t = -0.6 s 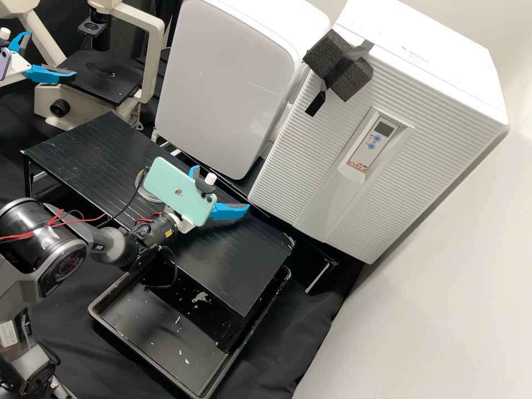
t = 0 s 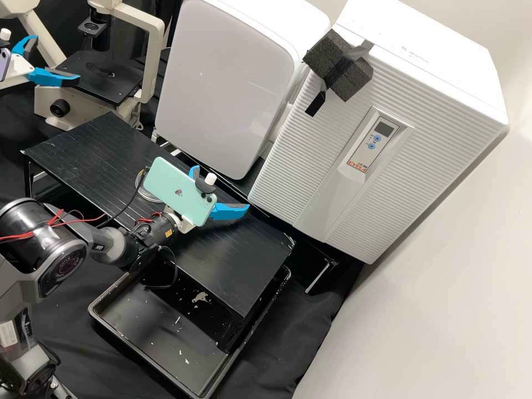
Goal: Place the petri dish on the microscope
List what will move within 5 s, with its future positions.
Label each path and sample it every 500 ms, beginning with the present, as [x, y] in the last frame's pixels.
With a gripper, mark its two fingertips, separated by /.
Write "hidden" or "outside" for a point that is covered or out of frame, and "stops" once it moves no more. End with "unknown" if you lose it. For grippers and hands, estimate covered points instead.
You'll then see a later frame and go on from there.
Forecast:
left gripper: [80, 77]/[37, 37] [96, 126]/[85, 78] [112, 171]/[127, 118] [127, 196]/[146, 144] [139, 197]/[156, 144] [143, 203]/[160, 152] [148, 209]/[165, 159] [150, 211]/[166, 161] [151, 208]/[167, 160] [155, 205]/[168, 162] [161, 203]/[169, 165]

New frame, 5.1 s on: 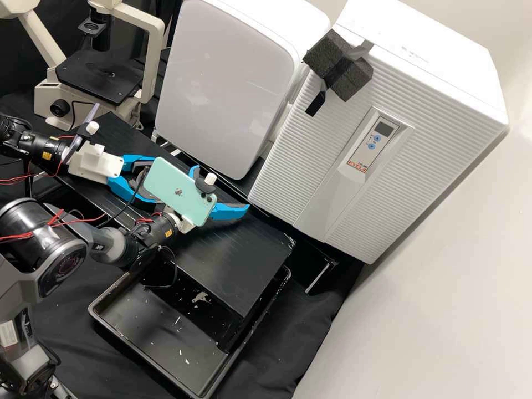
clear petri dish: [155, 182] [150, 177] [146, 171] [128, 144] [107, 111] [91, 87] [90, 77] [100, 71] [105, 69] stops
left gripper: [162, 202]/[170, 165] [158, 197]/[166, 162] [155, 192]/[163, 159] [138, 162]/[138, 130] [118, 124]/[108, 95] [105, 96]/[86, 69] [106, 85]/[83, 61] [116, 80]/[91, 55] [121, 78]/[96, 53] [121, 78]/[96, 52] [119, 80]/[92, 52]

